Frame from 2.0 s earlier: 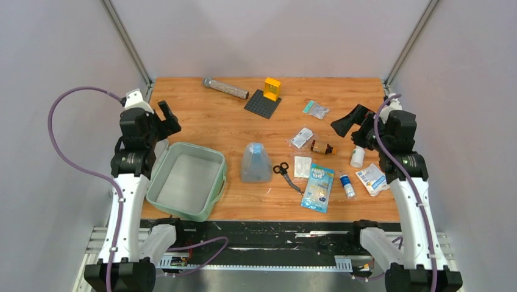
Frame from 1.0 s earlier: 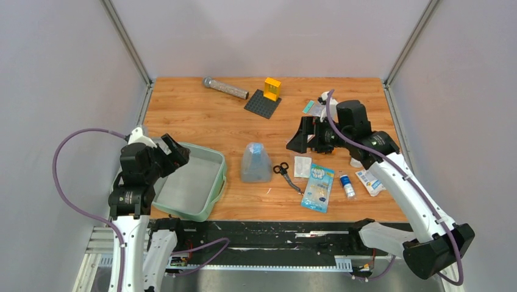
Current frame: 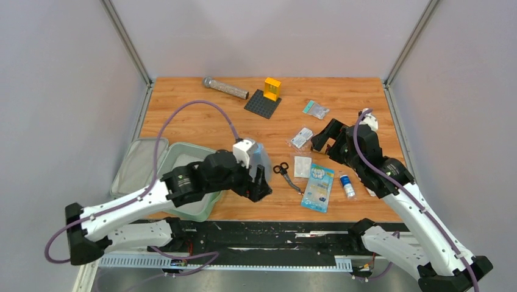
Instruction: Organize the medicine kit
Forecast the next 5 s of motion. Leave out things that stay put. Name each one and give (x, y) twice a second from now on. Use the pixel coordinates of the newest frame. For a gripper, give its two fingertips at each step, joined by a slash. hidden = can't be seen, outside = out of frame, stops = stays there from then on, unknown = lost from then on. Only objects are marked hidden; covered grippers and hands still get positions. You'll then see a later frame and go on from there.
translucent blue metronome: (256, 164) (256, 163) (256, 162) (255, 160) (244, 150) (235, 139) (234, 139) (232, 136) (224, 125) (221, 120) (219, 120)
robot's left gripper: (252, 178)/(271, 188) (266, 181)/(287, 192) (270, 183)/(290, 197) (263, 173)/(283, 184) (256, 164)/(276, 174) (252, 152)/(271, 161) (257, 159)/(276, 168) (244, 161)/(263, 169) (241, 142)/(259, 147) (240, 140)/(258, 145) (228, 147)/(249, 151)
robot's right gripper: (313, 139)/(335, 150) (314, 141)/(336, 153) (315, 143)/(336, 155) (313, 144)/(335, 156) (311, 145)/(333, 157) (311, 146)/(333, 157) (307, 148)/(330, 159) stops

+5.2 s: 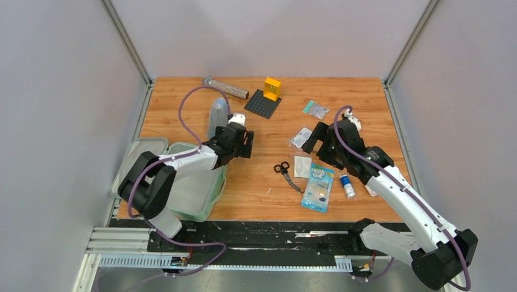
mint green medicine case: (171, 179) (171, 179) (171, 179) (171, 179) (171, 179) (171, 179) (172, 179) (172, 177) (173, 176) (175, 173) (184, 167)
translucent blue metronome: (219, 120) (217, 111) (216, 100) (217, 94) stops
robot's left gripper: (225, 145)/(246, 148) (220, 136)/(240, 139) (222, 127)/(241, 128) (226, 119)/(244, 121) (227, 134)/(246, 137) (195, 140)/(217, 134) (188, 163)/(209, 155) (188, 149)/(208, 139) (190, 153)/(210, 144) (199, 154)/(218, 147) (221, 156)/(236, 154)

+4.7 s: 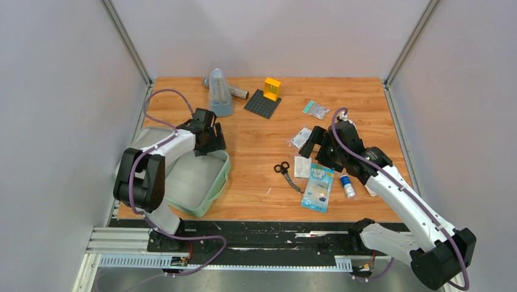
mint green medicine case: (177, 171) (189, 165) (204, 162) (209, 163) stops
robot's left gripper: (207, 153)/(224, 149) (227, 158)/(243, 156) (244, 163)/(260, 162) (254, 166)/(270, 167) (245, 154)/(265, 156) (194, 163)/(219, 159) (181, 179)/(205, 172) (182, 180)/(206, 173) (182, 184)/(205, 175) (186, 188)/(208, 179) (190, 180)/(212, 174)
robot's right gripper: (301, 152)/(324, 162) (302, 151)/(324, 161) (304, 156)/(326, 166) (321, 151)/(343, 163) (317, 134)/(338, 146) (322, 134)/(335, 152) (324, 137)/(333, 156) (324, 136)/(343, 150) (314, 148)/(331, 137) (313, 151)/(323, 140) (314, 150)/(319, 144)

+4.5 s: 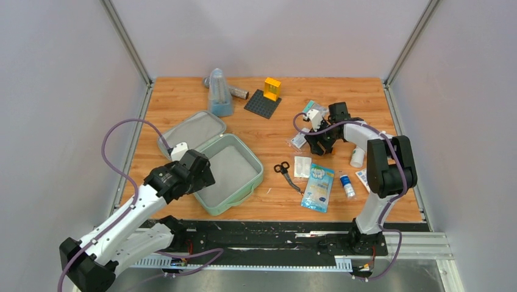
mint green medicine case: (211, 163) (211, 159) (211, 155) (211, 153) (213, 153) (219, 154) (224, 157) stops
translucent blue metronome: (220, 93) (220, 92) (221, 91) (221, 91) (221, 91) (227, 90) (231, 89) stops
robot's left gripper: (186, 188)/(209, 179) (191, 180)/(211, 173) (191, 174)/(213, 168) (182, 177)/(203, 167) (196, 177)/(205, 175) (201, 177)/(208, 176) (193, 176)/(214, 173) (173, 171)/(196, 162) (168, 178)/(190, 166) (163, 182)/(185, 168) (161, 183)/(182, 169)
robot's right gripper: (313, 151)/(322, 141) (314, 150)/(319, 144) (302, 142)/(306, 133) (288, 153)/(292, 144) (282, 158)/(285, 147) (279, 161)/(280, 150) (260, 159)/(259, 148) (237, 161)/(233, 152) (222, 172)/(216, 164) (212, 172)/(206, 163) (211, 173)/(205, 160)

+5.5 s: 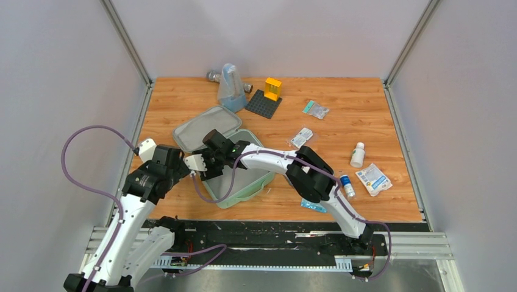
white medicine bottle: (358, 155) (358, 155) (358, 155) (358, 155) (358, 155) (356, 154) (354, 154) (339, 143) (275, 147) (239, 164) (230, 167)
robot's left gripper: (160, 184)/(181, 170) (161, 182)/(182, 166) (165, 179)/(185, 164) (175, 174)/(196, 161) (179, 174)/(200, 162) (180, 173)/(201, 161) (181, 173)/(201, 161) (180, 173)/(201, 161) (176, 177)/(196, 164) (168, 183)/(188, 168) (165, 184)/(186, 168)
robot's right gripper: (208, 172)/(204, 159) (209, 169)/(206, 153) (237, 141)/(244, 123) (347, 116)/(371, 125) (357, 143)/(372, 157) (350, 145)/(363, 157) (350, 150)/(359, 157) (335, 136)/(343, 143) (268, 138)/(277, 144) (232, 157)/(242, 163) (223, 160)/(231, 168)

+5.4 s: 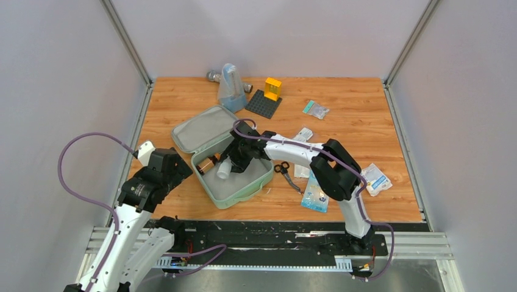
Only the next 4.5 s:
white medicine bottle: (225, 168) (222, 168) (218, 168) (216, 168) stops
robot's left gripper: (165, 184)/(185, 168) (164, 183)/(185, 168) (166, 181)/(186, 167) (182, 182)/(201, 170) (190, 180)/(200, 173) (194, 179)/(201, 175) (197, 178)/(203, 174) stops
robot's right gripper: (221, 161)/(229, 169) (216, 165)/(227, 173) (219, 156)/(236, 157) (229, 164)/(241, 158) (224, 158)/(234, 150) (224, 165)/(232, 158) (219, 170)/(226, 164) (226, 160)/(237, 153) (219, 160)/(229, 151) (219, 168)/(227, 162)

